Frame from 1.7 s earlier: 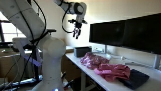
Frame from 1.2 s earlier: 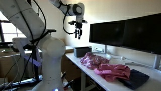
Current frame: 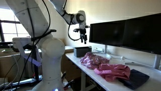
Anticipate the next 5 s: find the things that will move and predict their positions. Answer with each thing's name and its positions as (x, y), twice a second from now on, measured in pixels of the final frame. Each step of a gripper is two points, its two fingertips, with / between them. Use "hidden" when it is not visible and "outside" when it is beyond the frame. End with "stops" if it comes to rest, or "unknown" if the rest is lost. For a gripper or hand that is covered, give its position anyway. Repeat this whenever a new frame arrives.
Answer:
pink floral garment: (94, 61) (94, 61) (94, 61) (94, 61) (94, 61) (93, 62) (92, 61) (90, 60) (86, 56) (85, 50) (86, 43)
gripper: (85, 44)/(82, 43) (87, 51)/(84, 49) (91, 56)/(88, 54) (96, 57)/(92, 56) (95, 61)/(92, 59) (93, 62)/(90, 61) (90, 62)/(90, 62) (88, 58)/(88, 58) (85, 51)/(85, 51) (86, 43)/(86, 43) (87, 36)/(87, 36)

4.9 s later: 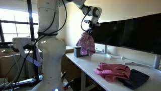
pink floral garment: (86, 44) (85, 40) (81, 38) (80, 41) (80, 45) (80, 49) (80, 50) (82, 50) (87, 51) (91, 52) (91, 52)
gray fabric box: (83, 52) (83, 52) (83, 52) (83, 52) (83, 52) (83, 52) (83, 52) (85, 52) (90, 53) (94, 55) (94, 55)
gripper: (87, 38)/(87, 38) (86, 33)/(85, 33) (82, 32)/(82, 32) (81, 35)/(80, 35) (81, 42)/(81, 41) (82, 47)/(81, 47) (81, 50)/(81, 50) (85, 52)/(85, 52) (91, 53)/(91, 53) (95, 51)/(95, 51) (93, 48)/(92, 48)

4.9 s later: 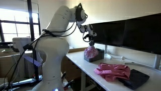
gripper: (93, 48)/(92, 49) (96, 43)/(93, 44) (91, 43)/(89, 42) (88, 49)/(86, 47) (88, 50)/(87, 47) (88, 50)/(85, 47) (90, 50)/(87, 48) (92, 49)/(90, 47) (91, 54)/(90, 52) (91, 53)/(90, 52) (91, 50)/(90, 50)

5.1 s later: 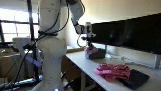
gripper: (91, 50)/(90, 49) (91, 50)/(91, 49) (92, 50)/(91, 49) (91, 50)/(91, 50) (91, 48)/(90, 48) (93, 44)/(92, 44) (95, 47)/(95, 47) (95, 53)/(95, 53) (95, 54)/(95, 53) (94, 48)/(93, 47) (93, 45)/(90, 44)

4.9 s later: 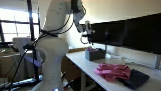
gripper: (93, 45)/(90, 44) (92, 49)/(89, 48) (90, 51)/(89, 51) (90, 50)/(90, 50) (93, 48)/(93, 48) (95, 51)/(95, 51) (95, 56)/(95, 55) (95, 55)/(95, 54) (93, 48)/(91, 47) (96, 44)/(93, 42) (98, 45)/(95, 43)

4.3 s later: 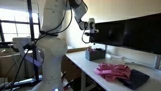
gripper: (94, 45)/(92, 43) (98, 44)/(95, 42) (102, 47)/(98, 46) (114, 55)/(106, 53) (119, 62)/(111, 59) (118, 64)/(112, 60) (113, 66)/(110, 61) (111, 65)/(109, 60) (113, 70)/(112, 64) (114, 76)/(113, 69) (108, 67)/(107, 62)

